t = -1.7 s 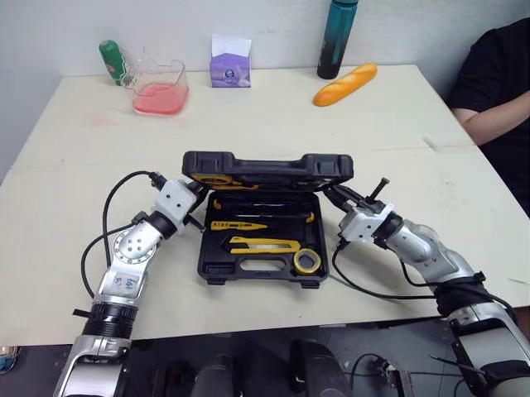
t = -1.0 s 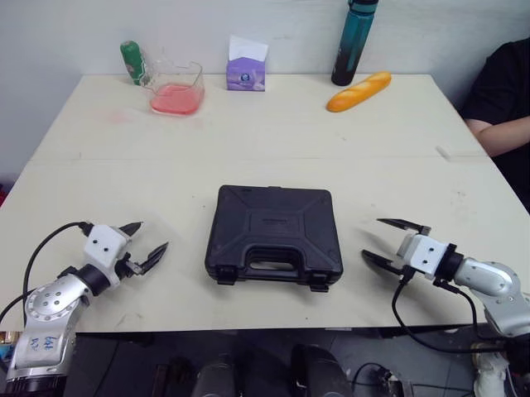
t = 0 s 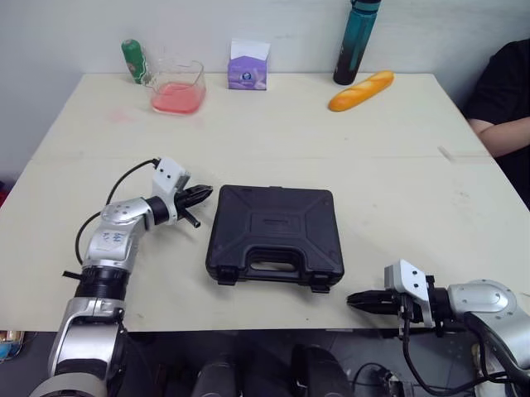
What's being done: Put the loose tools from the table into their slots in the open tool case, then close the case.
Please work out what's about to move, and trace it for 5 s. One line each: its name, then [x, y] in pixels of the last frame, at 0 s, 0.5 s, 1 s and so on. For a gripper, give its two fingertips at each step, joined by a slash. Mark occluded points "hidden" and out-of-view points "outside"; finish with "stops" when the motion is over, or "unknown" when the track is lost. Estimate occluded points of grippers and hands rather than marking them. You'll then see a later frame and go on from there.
black plastic tool case: [275, 236] [280, 234] [285, 232] [290, 230] [295, 229] [298, 228] [301, 228] [304, 229] [303, 234] [298, 237] [295, 237]
left gripper: [212, 187]/[213, 190] [223, 187]/[224, 192] [228, 194]/[229, 199] [226, 210]/[227, 214] [224, 226]/[225, 229] [268, 218]/[269, 221] [325, 203]/[325, 207] [354, 202]/[355, 206] [356, 213]/[356, 217] [350, 219]/[350, 223] [347, 220]/[347, 223]
right gripper: [347, 298]/[347, 302] [336, 288]/[337, 292] [333, 273]/[333, 278] [342, 252]/[341, 256] [351, 230]/[349, 235] [359, 231]/[357, 236] [367, 238]/[365, 242] [367, 238]/[365, 241] [365, 234]/[364, 237] [364, 229]/[362, 232] [359, 222]/[357, 225]

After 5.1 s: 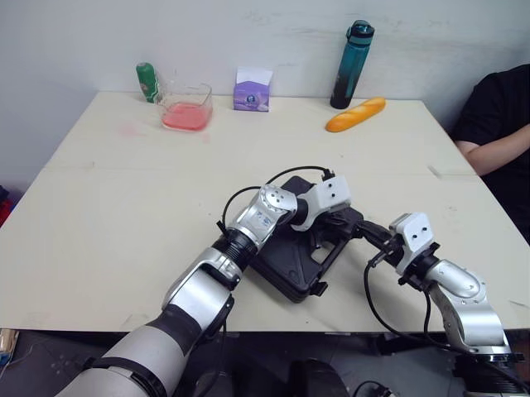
black plastic tool case: [295, 237] [295, 237] [295, 237] [293, 237] [287, 237] [291, 234] [298, 232] [305, 231] [307, 231] [304, 232] [302, 233]
left gripper: [346, 220]/[346, 223] [345, 220]/[345, 223] [345, 220]/[345, 223] [345, 220]/[345, 223] [344, 218]/[344, 221] [346, 215]/[346, 218] [333, 235]/[333, 239] [321, 256]/[320, 260] [315, 265]/[314, 269] [314, 268]/[313, 272] [313, 270]/[313, 274]
right gripper: [358, 221]/[356, 224] [380, 237]/[378, 240] [360, 233]/[359, 237] [354, 232]/[353, 235] [352, 225]/[350, 228] [358, 227]/[356, 231] [353, 252]/[351, 256] [347, 278]/[346, 282] [340, 287]/[338, 292] [331, 287]/[329, 292] [322, 286]/[320, 292]

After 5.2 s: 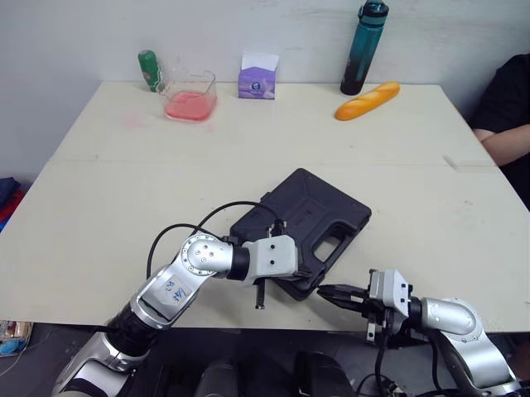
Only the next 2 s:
black plastic tool case: [301, 233] [297, 231] [301, 229] [298, 226] [291, 224]
left gripper: [313, 271]/[312, 275] [311, 269]/[310, 273] [297, 251]/[295, 258] [189, 219]/[198, 240] [109, 219]/[134, 246]
right gripper: [318, 286]/[316, 292] [316, 281]/[316, 287] [331, 284]/[331, 289] [398, 222]/[392, 238] [450, 175]/[431, 210]

